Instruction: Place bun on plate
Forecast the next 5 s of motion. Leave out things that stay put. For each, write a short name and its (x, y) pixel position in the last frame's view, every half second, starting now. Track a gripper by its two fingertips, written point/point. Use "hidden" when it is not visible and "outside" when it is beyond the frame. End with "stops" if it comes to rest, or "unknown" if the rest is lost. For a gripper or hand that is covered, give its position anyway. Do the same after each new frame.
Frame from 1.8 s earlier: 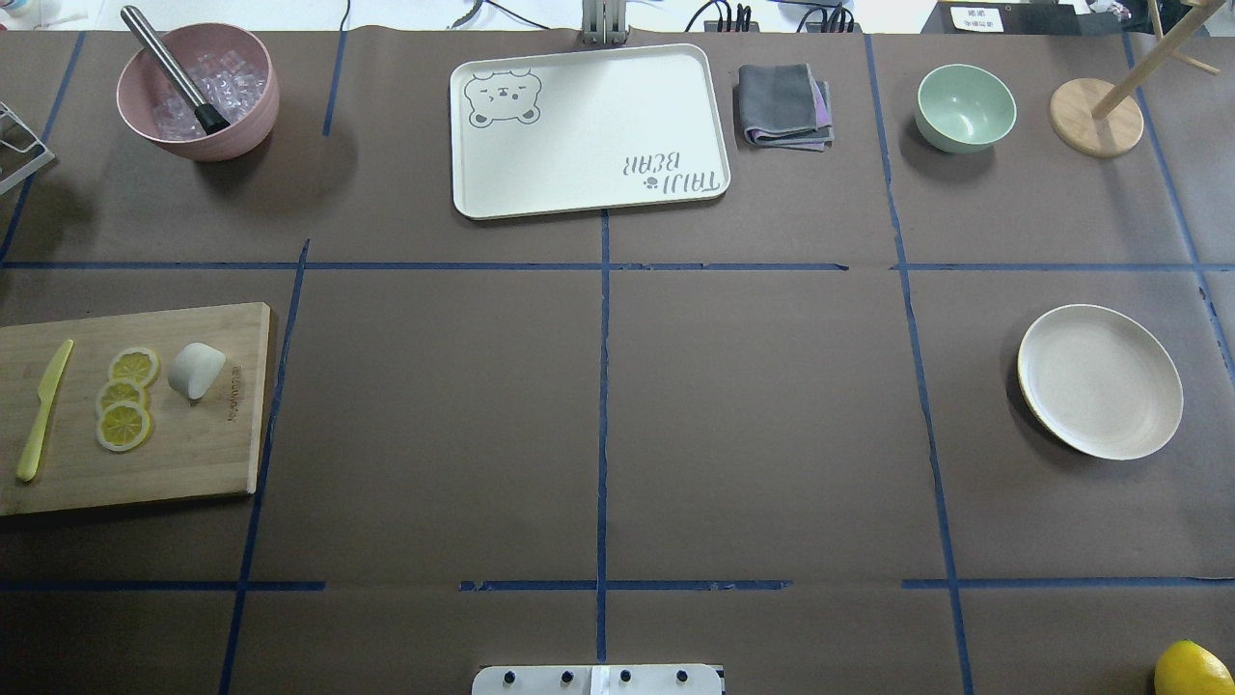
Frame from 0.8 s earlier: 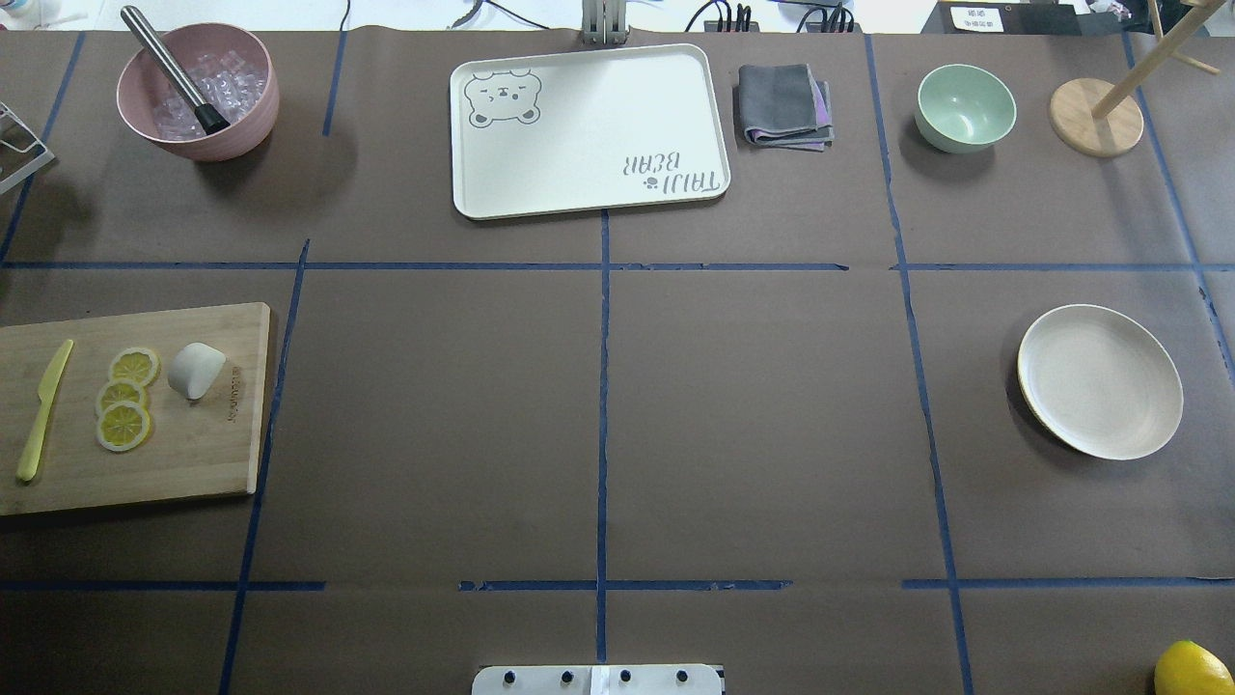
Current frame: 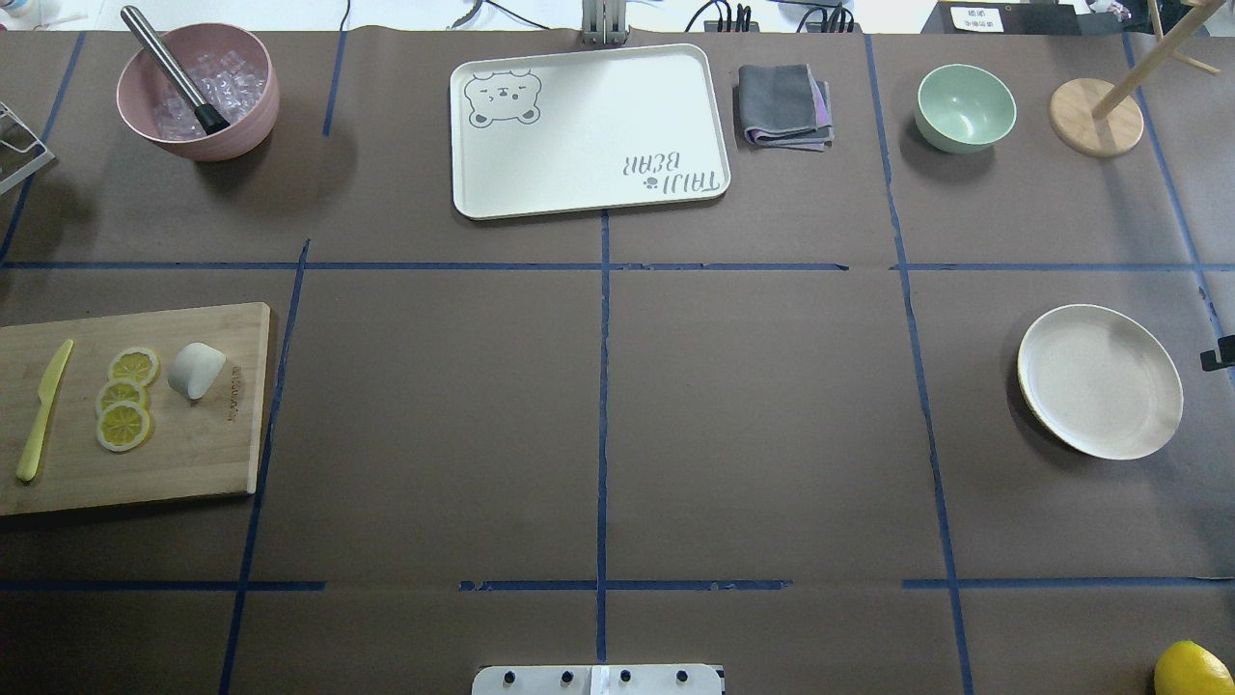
round cream plate: (1100, 380) (1100, 380) (1100, 380) (1100, 380) (1087, 377) (1035, 366) (886, 335) (737, 303) (643, 310) (611, 352) (610, 358)
robot's right gripper: (1206, 361)/outside (1152, 375)/(1217, 379) (1147, 381)/(1209, 386) (1149, 383)/(1199, 387) (1165, 384)/(1169, 384) (1132, 353)/(1135, 354) (1002, 275)/(1004, 277) (823, 290)/(826, 292) (693, 334)/(696, 335) (686, 369)/(689, 370) (678, 374)/(689, 377)

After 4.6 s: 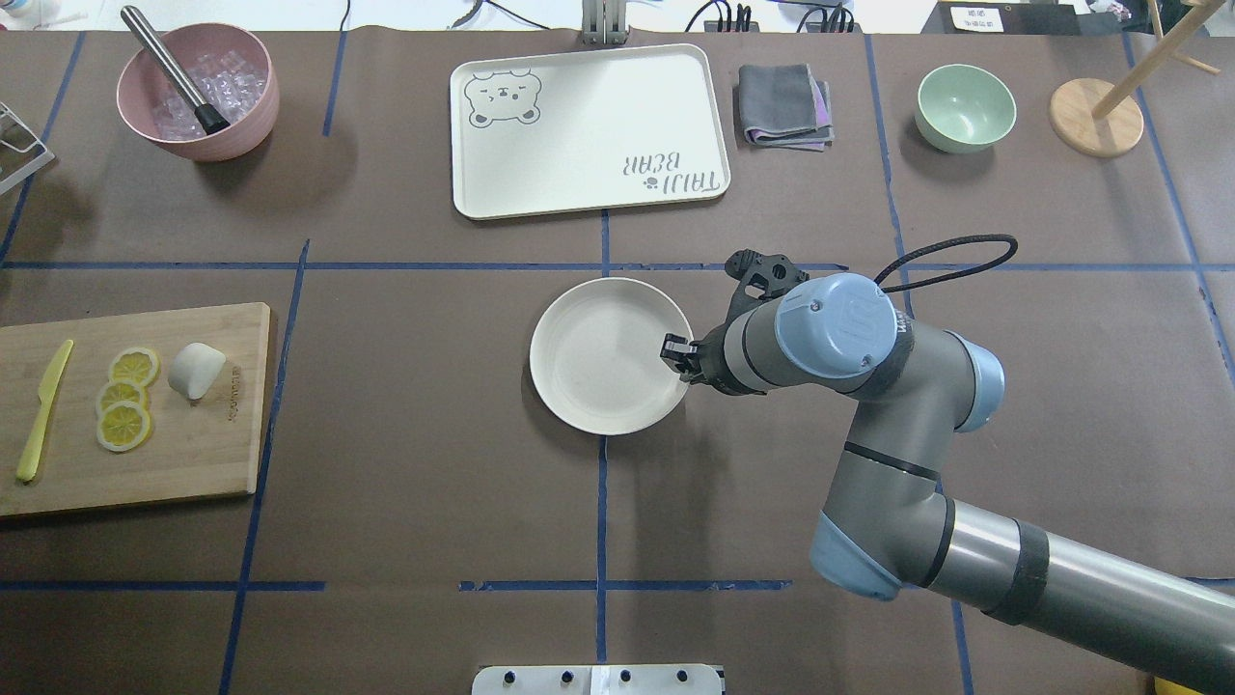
white bun: (195, 369) (195, 369) (195, 369) (195, 369) (195, 369) (195, 369) (195, 369) (195, 369) (197, 370) (204, 370) (257, 342)
robot's left gripper: outside outside outside outside (54, 336)/(131, 343) (149, 356)/(220, 363) (168, 362)/(237, 370) (173, 365)/(233, 372) (187, 369)/(224, 373) (196, 368)/(218, 370) (232, 343)/(253, 346)
robot's right gripper: (687, 372)/(690, 373) (673, 372)/(693, 379) (681, 328)/(743, 351) (773, 279)/(853, 286) (931, 219)/(1016, 211) (1061, 211)/(1147, 195) (1083, 207)/(1169, 192) stops

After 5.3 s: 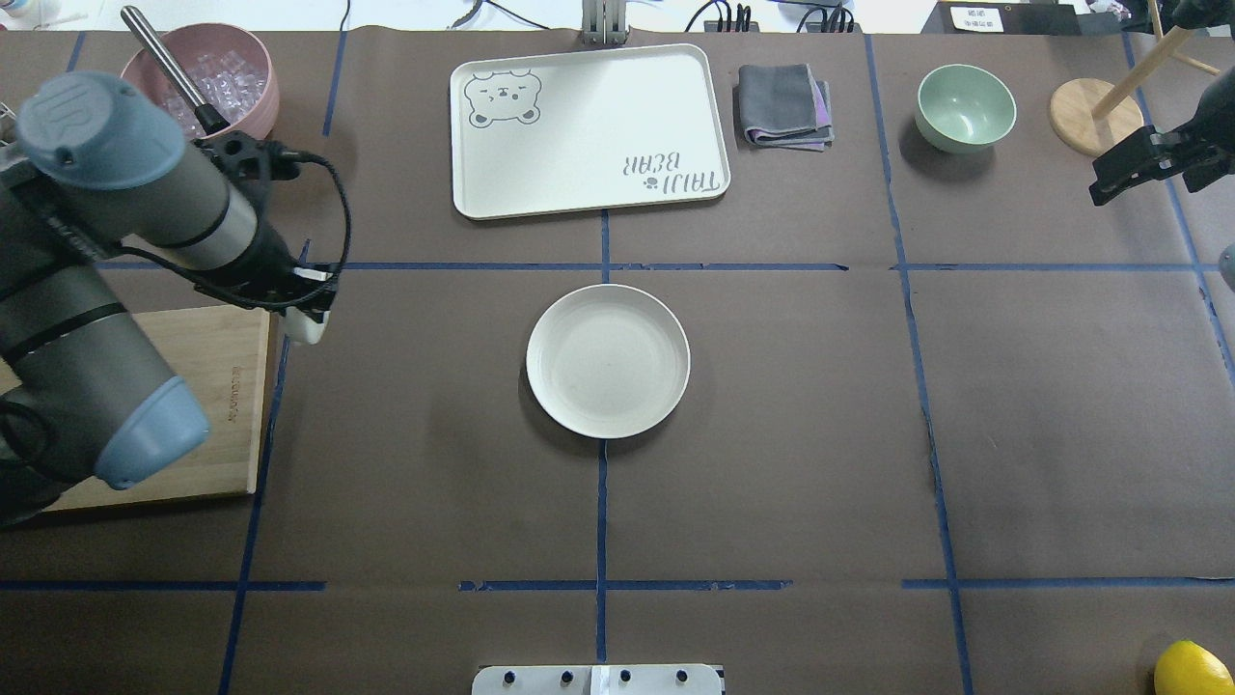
white bun: (305, 317) (464, 328) (613, 339) (605, 361) stops
robot's left gripper: (298, 318)/(321, 319) (505, 322)/(526, 320) (604, 339)/(623, 337) (600, 355)/(619, 353) (594, 361)/(619, 359) (579, 358)/(632, 355) (530, 291)/(604, 285) (312, 227)/(393, 237) (63, 181)/(144, 204) outside outside
robot's right gripper: (1097, 198)/(1184, 185) (1145, 204)/(1232, 194) (1219, 210)/outside (1233, 208)/outside (1233, 208)/outside outside outside outside outside stops

